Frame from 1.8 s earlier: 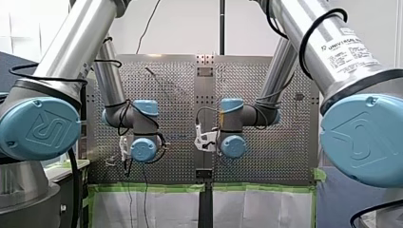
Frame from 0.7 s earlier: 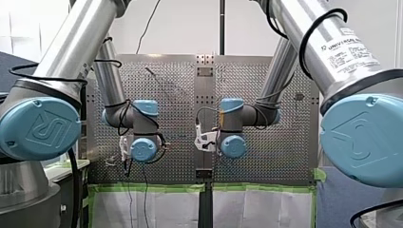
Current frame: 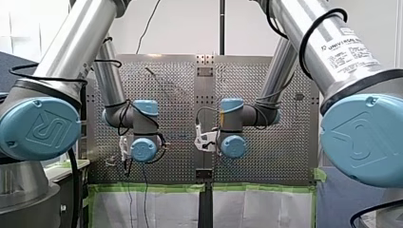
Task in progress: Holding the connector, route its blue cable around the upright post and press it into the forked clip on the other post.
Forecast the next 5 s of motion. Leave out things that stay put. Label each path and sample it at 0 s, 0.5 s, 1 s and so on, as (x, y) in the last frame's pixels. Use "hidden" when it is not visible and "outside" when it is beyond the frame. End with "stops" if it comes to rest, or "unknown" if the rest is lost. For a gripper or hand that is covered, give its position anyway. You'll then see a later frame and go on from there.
thin blue cable with connector: (146, 186) (146, 186) (146, 186) (146, 186) (146, 186) (146, 186) (146, 186) (147, 183) (146, 180) (146, 173) (144, 161)
robot's left gripper: (158, 139) (158, 139) (158, 139) (158, 139) (158, 139) (158, 139) (158, 139) (164, 124) (162, 124) (157, 116) (156, 101)
robot's right gripper: (216, 134) (216, 134) (216, 134) (216, 134) (216, 134) (215, 134) (215, 134) (209, 144) (210, 148) (213, 137) (215, 116)

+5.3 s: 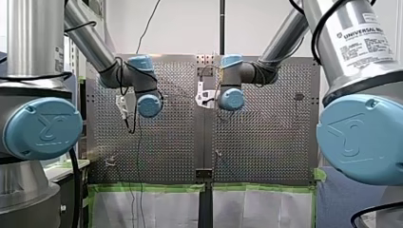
thin blue cable with connector: (140, 154) (137, 144) (133, 134) (129, 128) (124, 125) (120, 122) (120, 124) (120, 126) (120, 127) stops
robot's left gripper: (150, 93) (147, 87) (141, 64) (133, 54) (131, 55) (129, 57) (129, 57) (132, 69) (132, 72) (137, 80) (138, 81)
robot's right gripper: (215, 100) (210, 76) (207, 54) (203, 53) (202, 50) (200, 51) (199, 56) (198, 63) (199, 67) (201, 73) (201, 83)

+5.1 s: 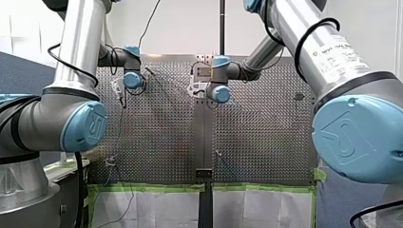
thin blue cable with connector: (122, 128) (126, 128) (130, 127) (132, 127) (134, 127) (137, 126) (140, 126) (144, 127) (148, 128) stops
robot's right gripper: (201, 87) (200, 106) (199, 119) (201, 129) (205, 147) (209, 165) (216, 171) (226, 186) (232, 193) (230, 184) (234, 174)

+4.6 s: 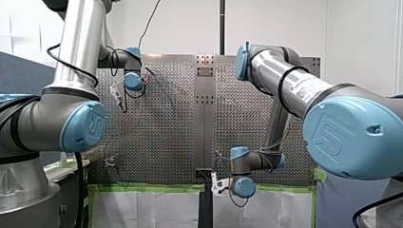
robot's left gripper: (136, 86) (137, 87) (137, 87) (137, 87) (138, 89) (134, 92) (128, 89) (127, 66) (129, 36) (139, 49) (142, 61)
robot's right gripper: (230, 184) (235, 172) (239, 168) (248, 171) (253, 170) stops

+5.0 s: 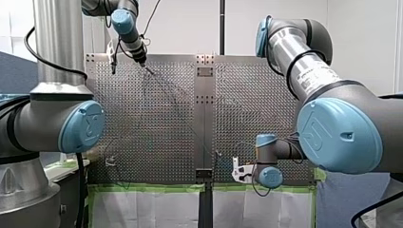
robot's left gripper: (142, 61) (140, 62) (137, 62) (137, 61) (144, 60) (155, 69) (169, 79) (176, 75) (172, 78) (169, 82) (166, 83)

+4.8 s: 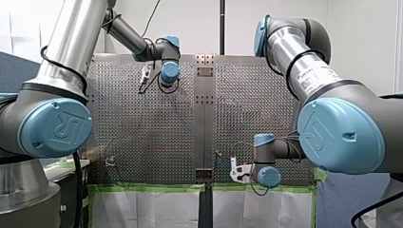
robot's left gripper: (167, 83) (166, 84) (165, 89) (166, 100) (169, 117) (172, 132) (175, 145) (183, 151) (186, 159) (189, 168) (197, 167)

